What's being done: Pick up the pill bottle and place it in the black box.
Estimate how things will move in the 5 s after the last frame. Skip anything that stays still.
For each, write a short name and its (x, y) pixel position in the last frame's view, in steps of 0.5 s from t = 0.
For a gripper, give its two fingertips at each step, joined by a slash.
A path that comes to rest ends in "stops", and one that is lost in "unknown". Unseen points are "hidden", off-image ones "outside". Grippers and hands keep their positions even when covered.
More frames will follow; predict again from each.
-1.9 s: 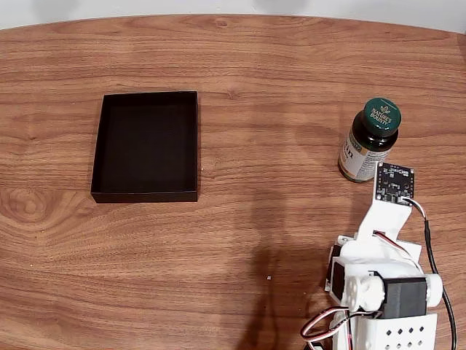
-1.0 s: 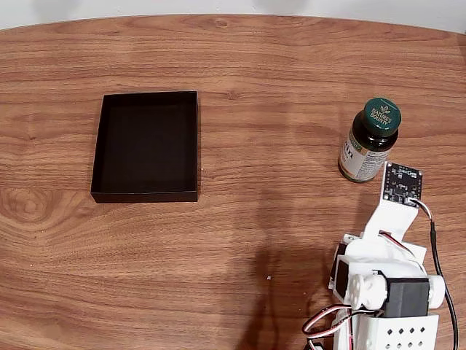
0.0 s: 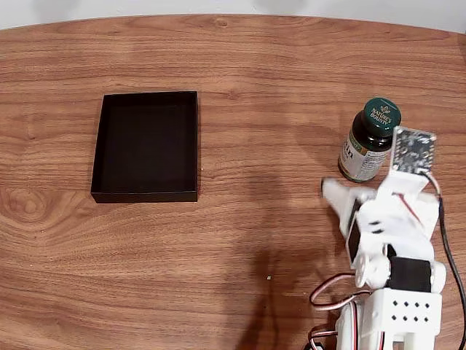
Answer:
green-capped pill bottle: (369, 141) (369, 141) (369, 141) (369, 141) (369, 140) (369, 138) (362, 133) (342, 122) (323, 112) (277, 113) (224, 117)
gripper: (411, 107)/(399, 133) (431, 87)/(419, 116) (443, 99)/(429, 130) (431, 92)/(418, 122) (418, 80)/(404, 109) (415, 77)/(403, 102) (412, 74)/(404, 91) (403, 73)/(395, 89) (376, 50)/(366, 65) (296, 40)/(283, 56) (222, 53)/(207, 71)

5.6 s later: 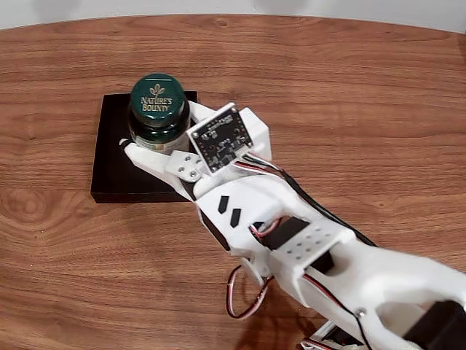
green-capped pill bottle: (160, 122) (157, 115) (155, 107) (157, 108) (161, 116) (161, 122) (157, 119) stops
gripper: (183, 40)/(169, 59) (166, 36)/(154, 53) (174, 37)/(164, 52) (181, 44)/(172, 58) (180, 57)/(173, 71) (179, 66)/(174, 80) (179, 67)/(174, 80) (183, 66)/(176, 79) (193, 66)/(182, 82) (210, 63)/(199, 82) (251, 63)/(240, 83)

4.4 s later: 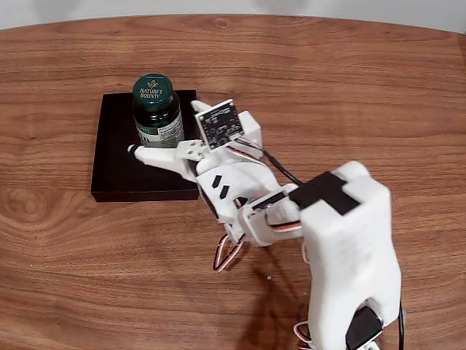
gripper: (201, 66)/(191, 86) (241, 61)/(230, 81) (287, 66)/(279, 87) (321, 78)/(315, 99) (353, 86)/(346, 106) (354, 109)/(353, 112) (351, 127)/(351, 128) (352, 147)/(352, 147) (356, 166)/(356, 166) (360, 168)/(360, 168) (360, 171)/(360, 171)

